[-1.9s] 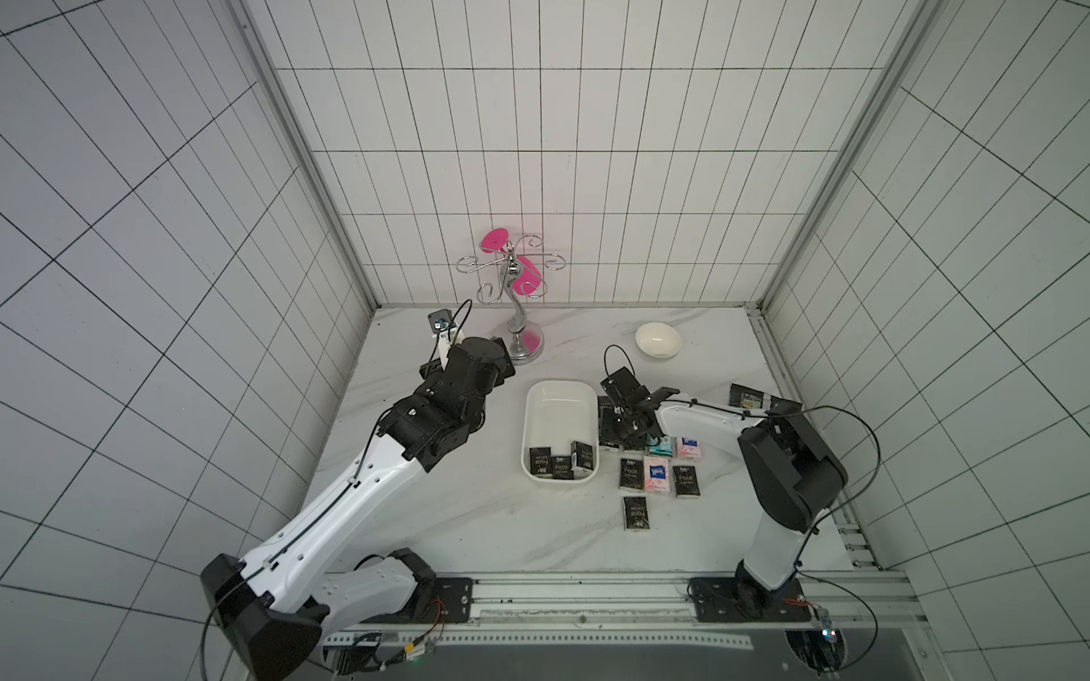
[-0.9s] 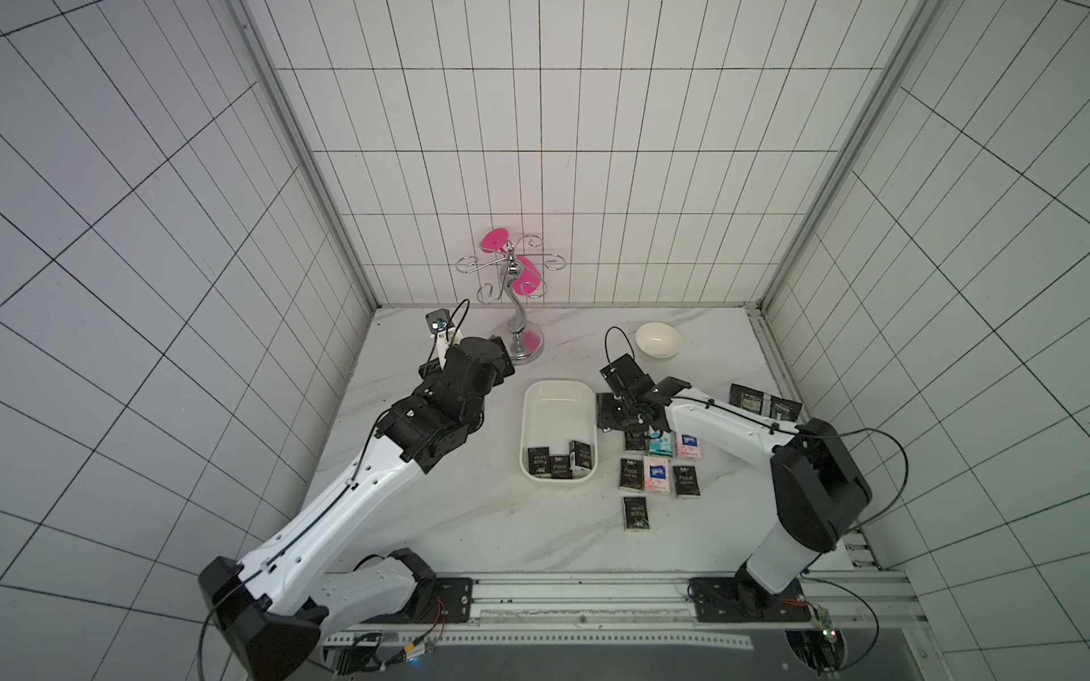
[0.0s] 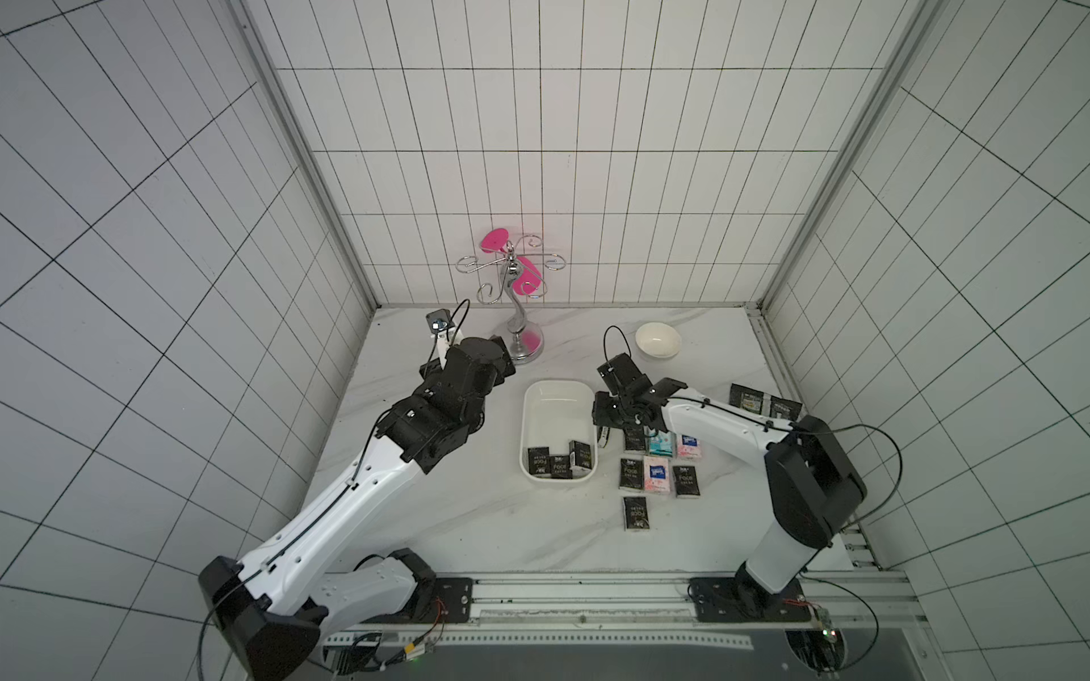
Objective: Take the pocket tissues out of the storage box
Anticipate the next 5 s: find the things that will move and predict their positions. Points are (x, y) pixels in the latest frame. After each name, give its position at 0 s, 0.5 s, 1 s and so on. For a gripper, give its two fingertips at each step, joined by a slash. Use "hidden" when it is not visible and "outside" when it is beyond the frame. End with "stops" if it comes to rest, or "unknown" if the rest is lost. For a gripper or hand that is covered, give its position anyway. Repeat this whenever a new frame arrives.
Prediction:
robot's right gripper: (593, 413)/(608, 416) (589, 418)/(604, 421) (593, 420)/(609, 424) (599, 422)/(615, 426) (590, 426)/(608, 427) (566, 437)/(586, 436) (556, 441)/(577, 444) (563, 435)/(584, 439) (563, 445)/(584, 450) (555, 449)/(574, 453) (541, 435)/(560, 438)

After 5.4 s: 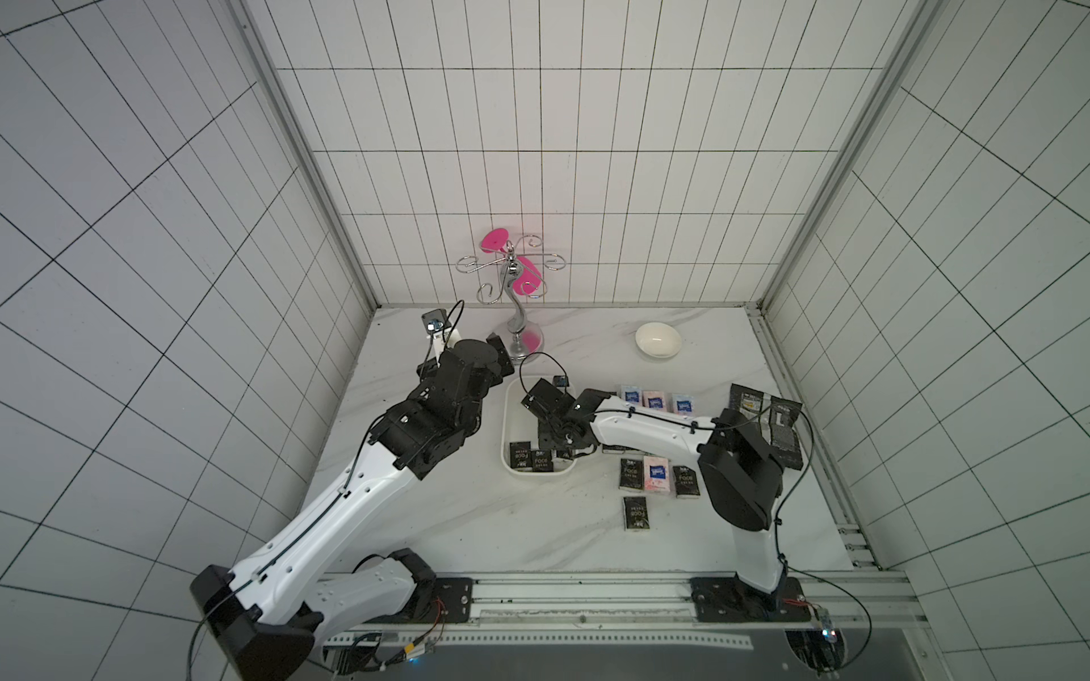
robot's right gripper: (545, 437)/(567, 436) (544, 452)/(564, 450) (551, 447)/(556, 447) (545, 423)/(549, 423) (591, 419)/(596, 419) (598, 465)/(602, 465) (597, 468)/(602, 468) (600, 469)/(615, 471) (582, 430)/(600, 429) (542, 444)/(559, 437) (528, 460)/(545, 451)

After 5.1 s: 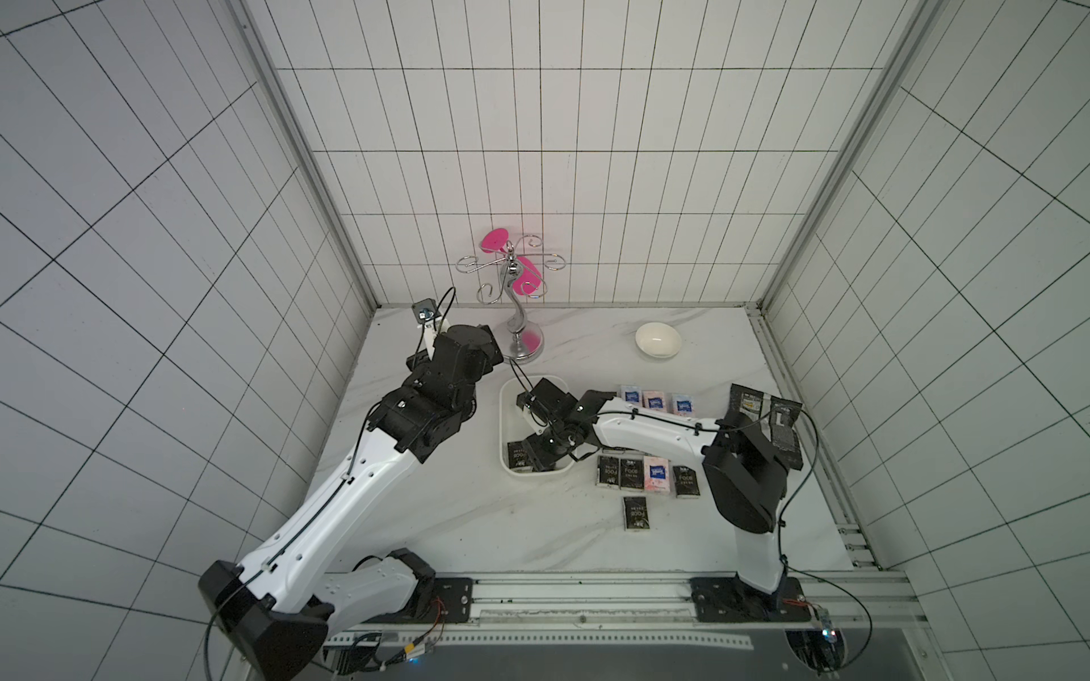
black tissue pack: (518, 455) (518, 455) (526, 448) (530, 442) (534, 436) (536, 432) (535, 431) (533, 425) (554, 430) (605, 463) (606, 497)
robot's right gripper: (526, 461)/(543, 451) (521, 463)/(538, 452) (533, 449)/(546, 441) (539, 436)/(554, 427) (528, 431)/(546, 427) (535, 434)/(553, 432) (537, 432)/(548, 432) (537, 428)/(539, 428) (549, 411)/(551, 411) (611, 464)/(613, 464) (613, 504)/(615, 504)

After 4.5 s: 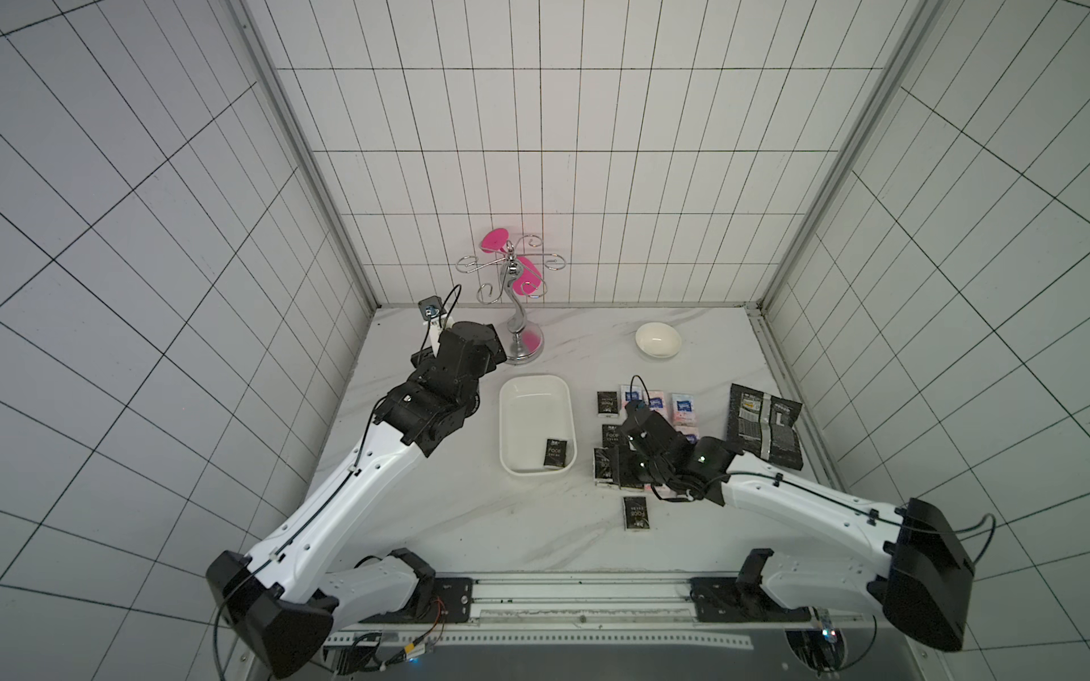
white storage box: (536, 424) (536, 424) (536, 424) (536, 424) (536, 424) (534, 426) (528, 429) (520, 433) (521, 443) stops
black tissue pack: (605, 463) (606, 497) stops
robot's right gripper: (611, 464)/(613, 464) (613, 504)/(615, 504) (612, 503)/(622, 504) (608, 467)/(626, 466) (574, 417)/(592, 415) (565, 426)/(575, 424) (556, 419)/(558, 418) (546, 420)/(548, 418) (545, 426)/(557, 415) (532, 438)/(547, 425) (543, 464)/(559, 452)

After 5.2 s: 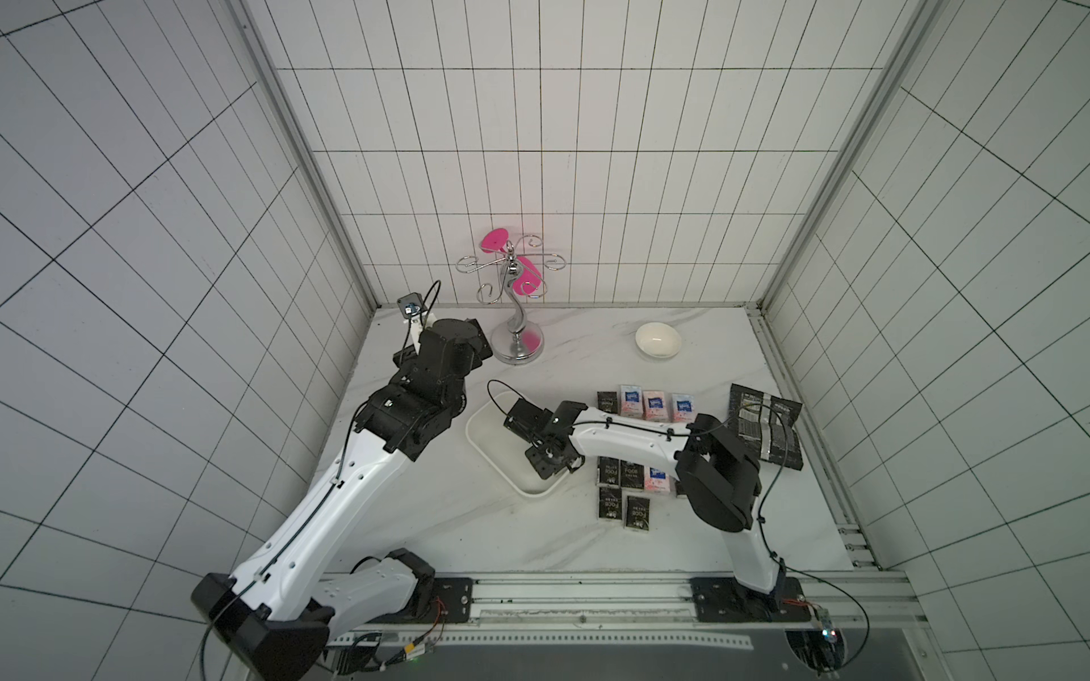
black tissue pack: (555, 458) (552, 458) hidden hidden hidden (665, 510) stops
robot's left gripper: (420, 345)/(469, 324) (421, 345)/(470, 324) (420, 344)/(469, 323) (420, 344)/(469, 323) (423, 337)/(472, 316) (433, 338)/(482, 318) (435, 337)/(483, 318) (440, 338)/(489, 319) (442, 339)/(491, 321) (445, 350)/(493, 335) (424, 364)/(468, 349)
robot's right gripper: (542, 464)/(559, 451) (538, 463)/(554, 451) (537, 453)/(540, 452) (538, 422)/(541, 420) (629, 460)/(632, 459) (665, 508)/(669, 508) (657, 510)/(661, 510) (650, 509)/(671, 510) (618, 454)/(640, 448) (639, 392)/(682, 388) (718, 377)/(760, 389)

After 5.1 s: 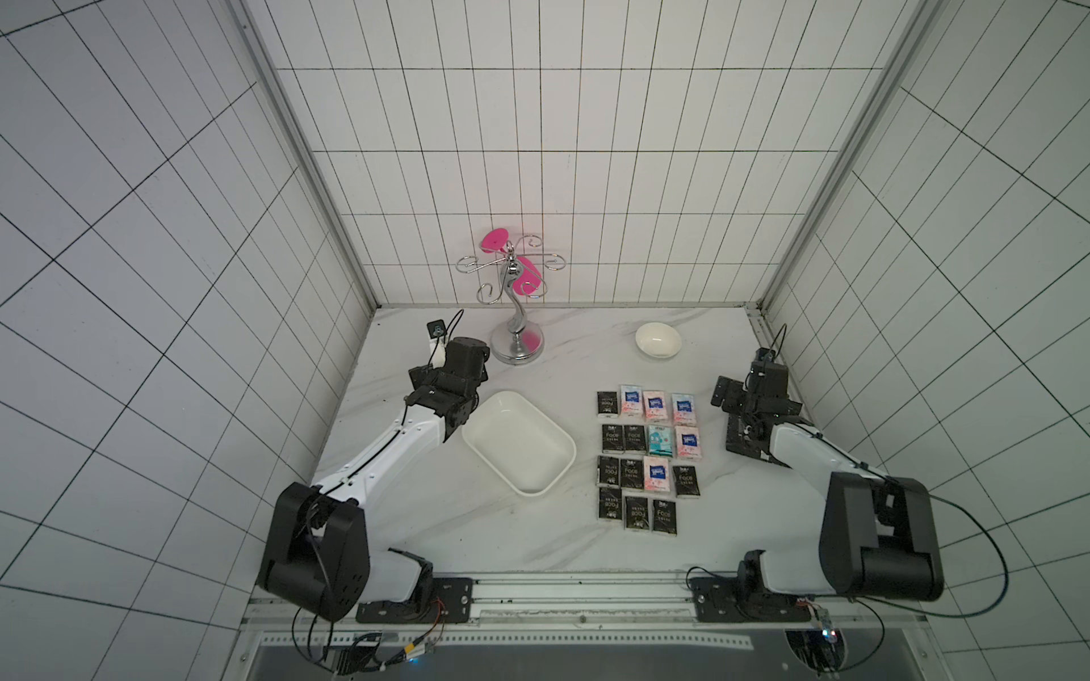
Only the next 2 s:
robot's left gripper: (422, 370)/(465, 357) (402, 398)/(443, 386) stops

